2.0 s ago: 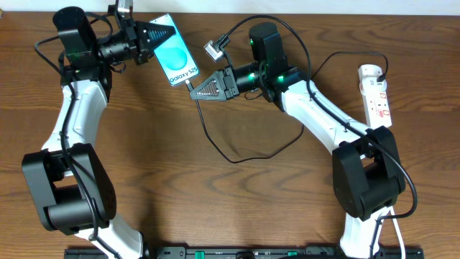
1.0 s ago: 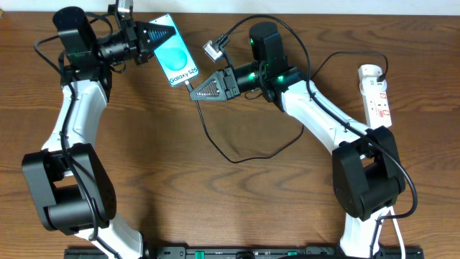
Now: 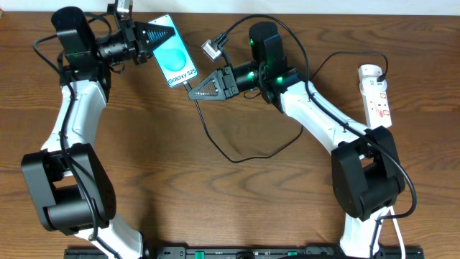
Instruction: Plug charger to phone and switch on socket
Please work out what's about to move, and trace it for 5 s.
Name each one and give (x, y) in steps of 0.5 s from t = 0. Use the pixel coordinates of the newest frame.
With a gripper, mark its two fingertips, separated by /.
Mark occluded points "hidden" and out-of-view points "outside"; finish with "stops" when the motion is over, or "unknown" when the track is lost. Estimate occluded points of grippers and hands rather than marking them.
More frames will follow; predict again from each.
blue-screen Galaxy phone: (172, 51) (171, 49) (170, 49) (172, 52) (174, 53) (174, 53) (175, 58) (176, 62) (176, 99) (174, 123) (176, 140)
black charging cable: (281, 111) (280, 110) (280, 109) (280, 111) (280, 111) (281, 111) (282, 113) (284, 115) (285, 130) (287, 139) (290, 145)
robot's left gripper: (176, 33)/(176, 33) (174, 32)/(174, 31) (173, 31)/(173, 30) (176, 34)/(176, 33) (177, 35)/(177, 34) (177, 35)/(177, 35) (176, 34)/(176, 34) (177, 38)/(177, 37) (175, 86)/(176, 85) (173, 110)/(174, 110) (175, 128)/(176, 128)
robot's right gripper: (191, 95)/(191, 95) (189, 92)/(189, 92) (188, 91)/(188, 91) (187, 85)/(188, 86) (186, 86)/(191, 88) (218, 66)/(220, 70) (265, 30)/(266, 45) (285, 59)/(310, 75) (292, 74)/(321, 86) (286, 79)/(317, 89) (283, 81)/(315, 90)

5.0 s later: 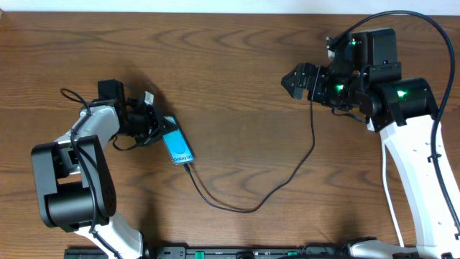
blue-screen Galaxy phone: (176, 140) (175, 145) (175, 149) (178, 148) (178, 153) stops
robot's left gripper: (175, 128)/(176, 128) (174, 138)/(175, 137) (173, 139)/(174, 138) (172, 140)/(177, 136) (171, 143)/(183, 132) (169, 149)/(184, 135) (165, 154)/(181, 138) (164, 156)/(180, 139) (162, 158)/(179, 140) (160, 161)/(177, 143) (143, 157)/(166, 137)
robot's right gripper: (283, 81)/(315, 90) (282, 84)/(314, 94) (282, 85)/(314, 94) (282, 85)/(315, 95) (282, 86)/(315, 95) (282, 86)/(315, 95) (282, 86)/(315, 95) (282, 86)/(315, 95) (282, 86)/(315, 96) (282, 87)/(315, 96) (294, 86)/(328, 96)

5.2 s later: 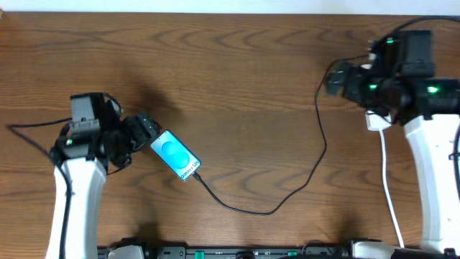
robot's left gripper: (134, 146)/(159, 126) (126, 140)/(153, 122) (126, 140)/(153, 122) (126, 140)/(153, 122) (126, 141)/(153, 123) stops
robot's right gripper: (326, 79)/(360, 94) (425, 46)/(458, 70) (397, 67)/(418, 86) (380, 78)/(400, 89) (368, 76)/(390, 85) (370, 78)/(394, 90) (364, 83)/(387, 95) (359, 83)/(383, 94) stops

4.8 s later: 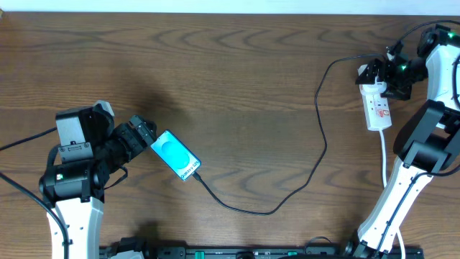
robot's left gripper: (128, 144)/(155, 126) (128, 144)/(155, 126) (127, 144)/(155, 126) (128, 145)/(155, 126) (128, 145)/(155, 126) (128, 145)/(155, 126) (128, 145)/(155, 126) (119, 155)/(149, 136) (117, 135)/(155, 136) (124, 147)/(161, 150) (120, 147)/(158, 149)
robot's right gripper: (356, 82)/(380, 95) (358, 81)/(382, 96) (400, 60)/(432, 77) (365, 51)/(411, 58) (349, 54)/(396, 56) stops

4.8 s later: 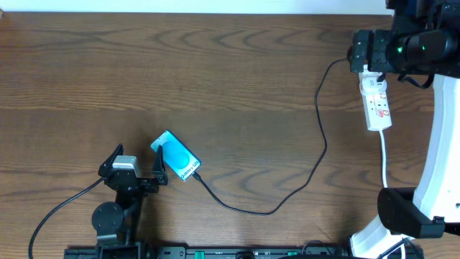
robot's right gripper: (349, 55)/(397, 57) (349, 55)/(397, 57) (349, 55)/(397, 57) (349, 55)/(397, 57) (342, 34)/(389, 35) (337, 72)/(383, 69) (332, 136)/(372, 136) (331, 146)/(369, 147) (327, 148)/(367, 145) stops

